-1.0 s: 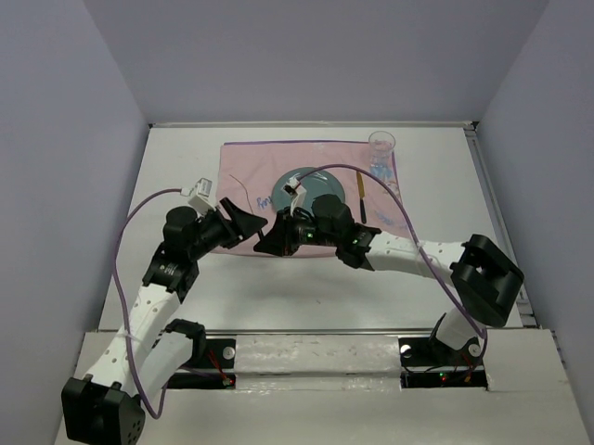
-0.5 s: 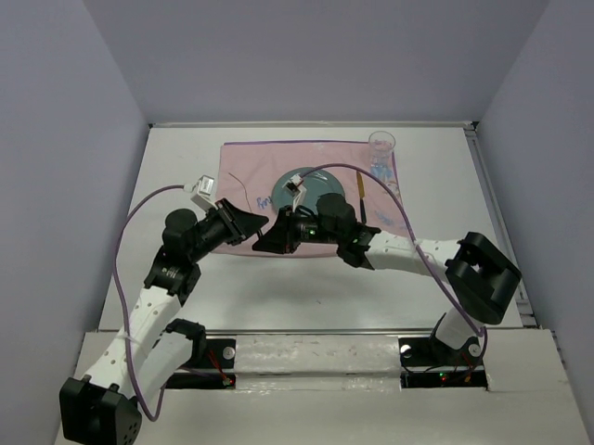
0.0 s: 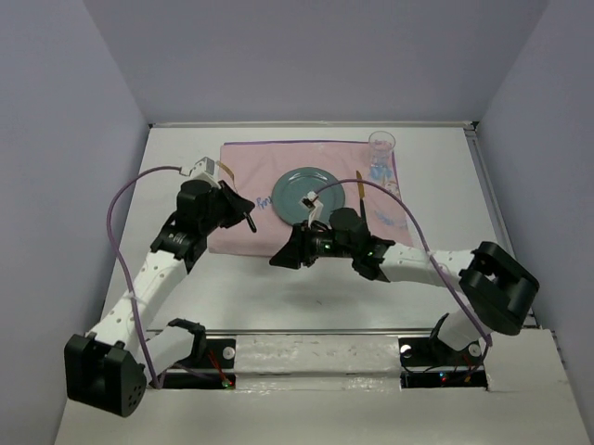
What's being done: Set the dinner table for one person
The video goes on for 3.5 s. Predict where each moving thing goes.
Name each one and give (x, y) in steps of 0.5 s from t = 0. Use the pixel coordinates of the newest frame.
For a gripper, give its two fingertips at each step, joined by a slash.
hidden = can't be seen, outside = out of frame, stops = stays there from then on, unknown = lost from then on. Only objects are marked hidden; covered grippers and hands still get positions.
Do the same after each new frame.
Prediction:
gold fork with dark handle: (239, 197) (242, 198) (250, 197) (251, 200) stops
robot's left gripper: (250, 205)/(252, 204) (245, 208)/(248, 207) (251, 208)/(253, 208) (250, 211)/(253, 211) (239, 209)/(259, 210) (236, 183)/(262, 181) (202, 173)/(235, 171) (200, 197)/(233, 199)
robot's right gripper: (269, 262)/(275, 259) (302, 256)/(309, 251) (311, 259)/(319, 254) (313, 259)/(320, 254) (314, 255)/(322, 250) (317, 248)/(324, 242) (373, 217)/(400, 205) (406, 209)/(438, 210)

